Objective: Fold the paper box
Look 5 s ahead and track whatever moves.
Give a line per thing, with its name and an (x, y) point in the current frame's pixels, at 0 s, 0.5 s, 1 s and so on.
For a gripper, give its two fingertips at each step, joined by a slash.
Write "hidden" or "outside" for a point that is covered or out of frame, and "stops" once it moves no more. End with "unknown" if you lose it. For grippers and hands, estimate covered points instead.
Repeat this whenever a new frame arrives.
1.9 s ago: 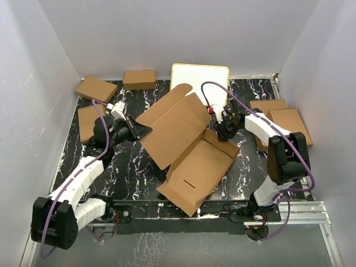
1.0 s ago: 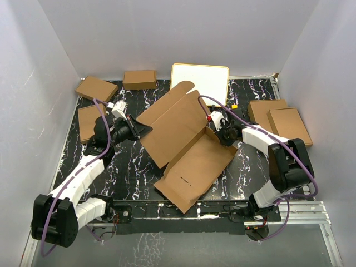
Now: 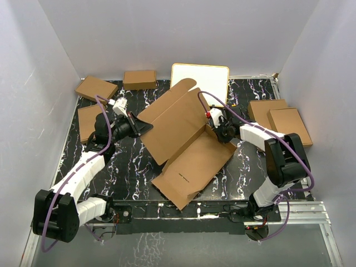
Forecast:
open brown cardboard box: (184, 144) (185, 144) (185, 141) (185, 138) (186, 134) (185, 131) (182, 132) (181, 138) stops
robot's left gripper: (152, 125)/(153, 125) (153, 123)/(153, 123) (153, 121)/(154, 121) (154, 121)/(154, 121) (156, 115)/(156, 115) (156, 107)/(156, 107) (140, 103)/(149, 103) (130, 126)/(139, 125) (138, 146)/(140, 145) (148, 150)/(149, 150) (150, 150)/(151, 150)
robot's right gripper: (220, 140)/(220, 139) (218, 142)/(222, 137) (220, 140)/(225, 135) (222, 138)/(223, 137) (219, 139)/(227, 133) (216, 140)/(222, 135) (217, 143)/(223, 138) (216, 137)/(223, 132) (216, 136)/(223, 132) (217, 137)/(224, 133) (218, 139)/(224, 136)

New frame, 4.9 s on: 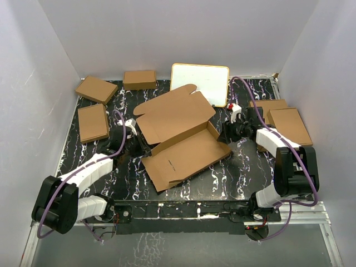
open brown cardboard box: (181, 137) (183, 136) (183, 136) (183, 136) (182, 136) (183, 129) (185, 123) stops
robot's left gripper: (150, 150)/(150, 150) (152, 151)/(154, 151) (148, 151)/(149, 151) (160, 150)/(160, 150) (165, 149)/(165, 149) (166, 142)/(166, 142) (170, 135)/(170, 134) (173, 134)/(174, 134) (159, 134)/(165, 135) (152, 163)/(152, 163) (157, 161)/(157, 161)
robot's right gripper: (218, 139)/(224, 136) (217, 140)/(223, 137) (217, 140)/(223, 137) (217, 141)/(222, 139) (216, 142)/(221, 139) (214, 143)/(219, 140) stops

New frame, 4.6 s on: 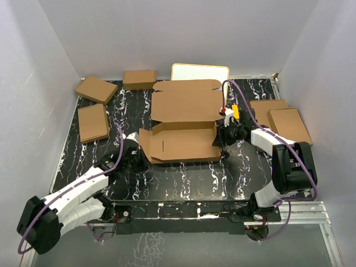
open brown cardboard box: (185, 121) (184, 123) (184, 125) (183, 127) (182, 131) (180, 134) stops
robot's left gripper: (152, 166)/(153, 165) (158, 159)/(159, 159) (162, 155)/(163, 155) (171, 162)/(172, 162) (173, 165)/(174, 165) (173, 165)/(173, 165) (172, 164)/(173, 164) (163, 140)/(164, 140) (163, 177)/(164, 177) (166, 182)/(173, 183) (171, 176)/(179, 180)
robot's right gripper: (213, 144)/(218, 141) (213, 144)/(218, 141) (213, 144)/(218, 142) (213, 145)/(217, 142) (213, 146)/(218, 143) (214, 139)/(221, 131) (200, 171)/(192, 152) (194, 179)/(184, 164) (194, 176)/(189, 168) (197, 175)/(194, 169) (196, 172)/(195, 170)

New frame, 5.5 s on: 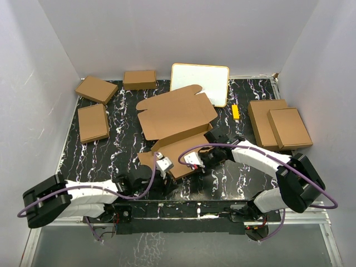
robot's left gripper: (173, 178)/(178, 186) (177, 179)/(179, 181) (178, 178)/(178, 179) (176, 176)/(179, 179) (178, 178)/(179, 178) (167, 169)/(179, 178) (144, 160)/(154, 159) (141, 153)/(148, 152) (155, 150)/(160, 150) (141, 145)/(154, 142) (134, 173)/(144, 167)
robot's right gripper: (195, 172)/(194, 170) (194, 172)/(194, 170) (194, 171)/(193, 170) (193, 172)/(193, 171) (193, 172)/(193, 170) (194, 173)/(193, 171) (196, 178)/(192, 168) (197, 175)/(194, 165) (197, 175)/(194, 164) (212, 140)/(217, 130) (216, 141)/(223, 138)

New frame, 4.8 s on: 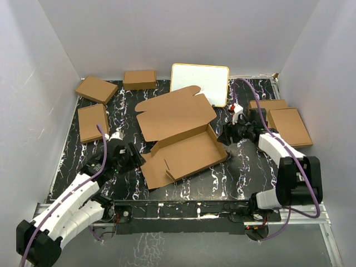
open brown cardboard box: (180, 136) (180, 136) (180, 135) (184, 131) (186, 127) (186, 127) (185, 130) (183, 132) stops
robot's left gripper: (133, 166)/(144, 161) (140, 172)/(147, 167) (146, 166)/(147, 166) (151, 159)/(151, 159) (164, 148)/(164, 148) (166, 147)/(169, 146) (162, 151)/(170, 148) (160, 154)/(170, 151) (161, 154)/(170, 150) (162, 153)/(170, 148) (162, 156)/(168, 151)
robot's right gripper: (217, 139)/(225, 134) (214, 142)/(220, 139) (215, 142)/(218, 140) (216, 139)/(219, 139) (218, 138)/(219, 137) (217, 138)/(219, 138) stops

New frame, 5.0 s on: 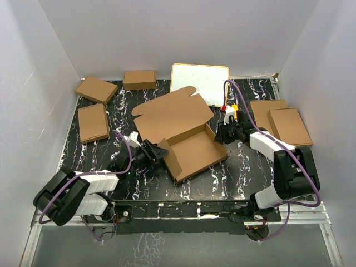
robot's left gripper: (162, 156)/(168, 151) (162, 161)/(172, 154) (160, 164)/(172, 157) (164, 165)/(167, 164) (159, 161)/(163, 160) (155, 161)/(165, 159) (154, 169)/(163, 167) (158, 168)/(158, 168) (148, 162)/(161, 160) (149, 151)/(167, 150) (149, 144)/(166, 145)
robot's right gripper: (214, 140)/(216, 139) (214, 140)/(216, 139) (214, 140)/(216, 139) (213, 140)/(215, 139) (208, 143)/(214, 141) (206, 144)/(212, 141) (206, 144)/(212, 141) (206, 145)/(212, 142) (208, 146)/(214, 141) (216, 143)/(221, 138) (226, 114)/(237, 108)

